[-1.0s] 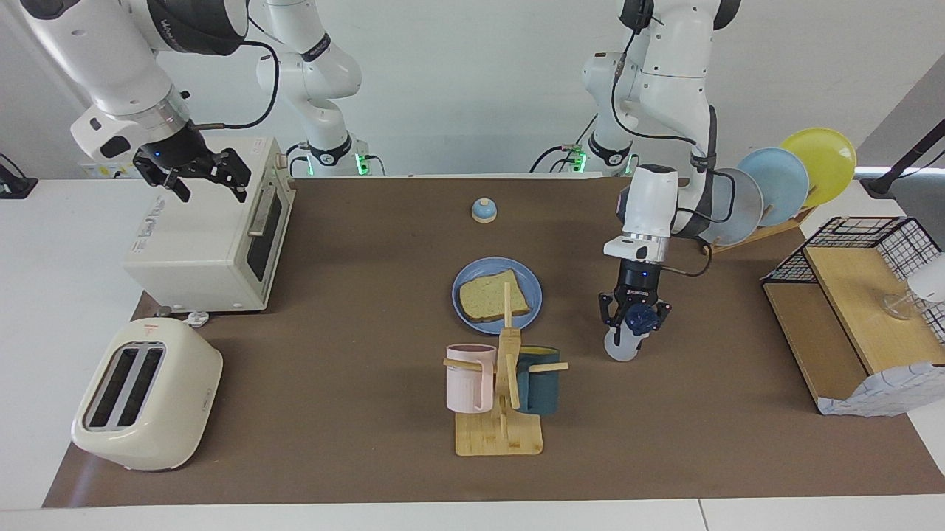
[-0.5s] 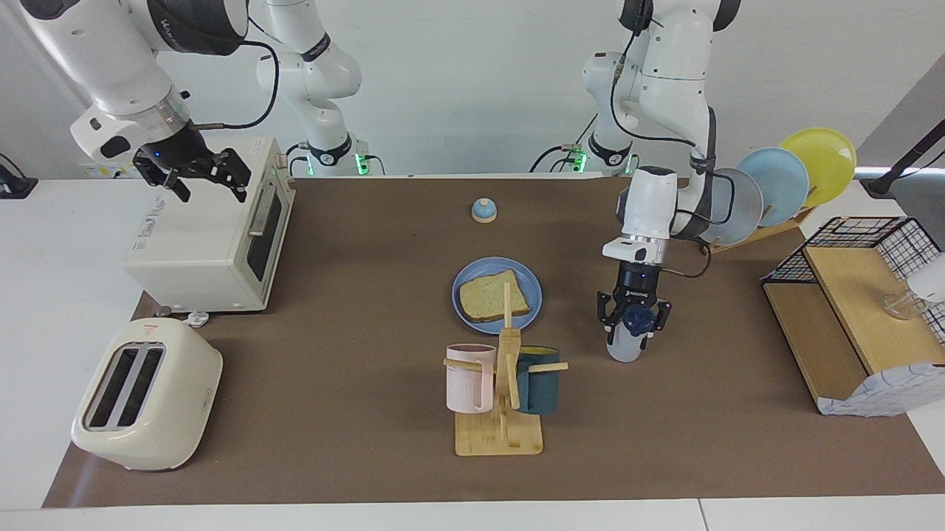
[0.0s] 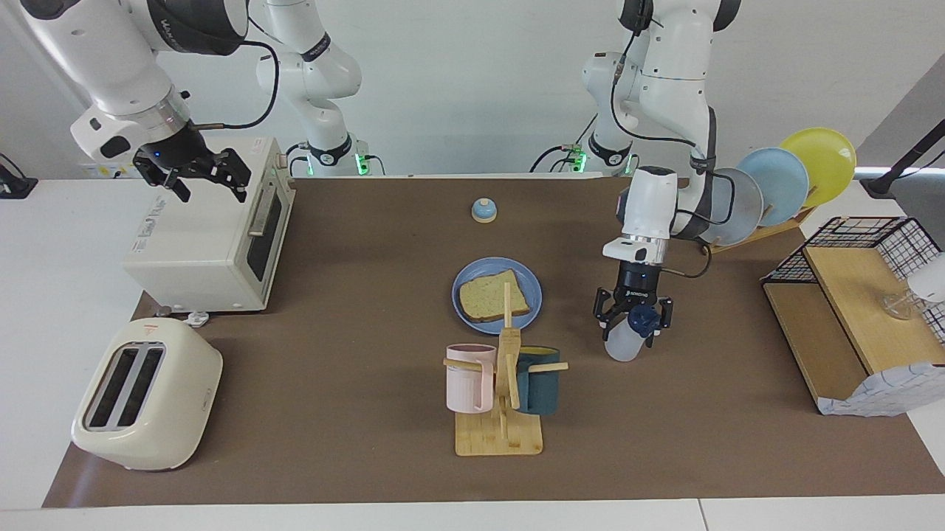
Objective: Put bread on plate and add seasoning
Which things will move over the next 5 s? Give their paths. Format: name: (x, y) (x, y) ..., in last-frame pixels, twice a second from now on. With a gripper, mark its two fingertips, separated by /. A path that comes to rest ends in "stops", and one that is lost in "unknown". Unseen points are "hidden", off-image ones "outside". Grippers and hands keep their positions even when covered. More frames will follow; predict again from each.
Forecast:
robot's left gripper: (609, 341)/(649, 347) (608, 340)/(650, 346) (608, 320)/(651, 326) (592, 292)/(633, 299) (531, 270)/(569, 283) (526, 275)/(566, 288) (543, 278)/(588, 285) (589, 265)/(638, 266) (670, 237)/(722, 238) (727, 202)/(779, 204) (716, 195)/(769, 197)

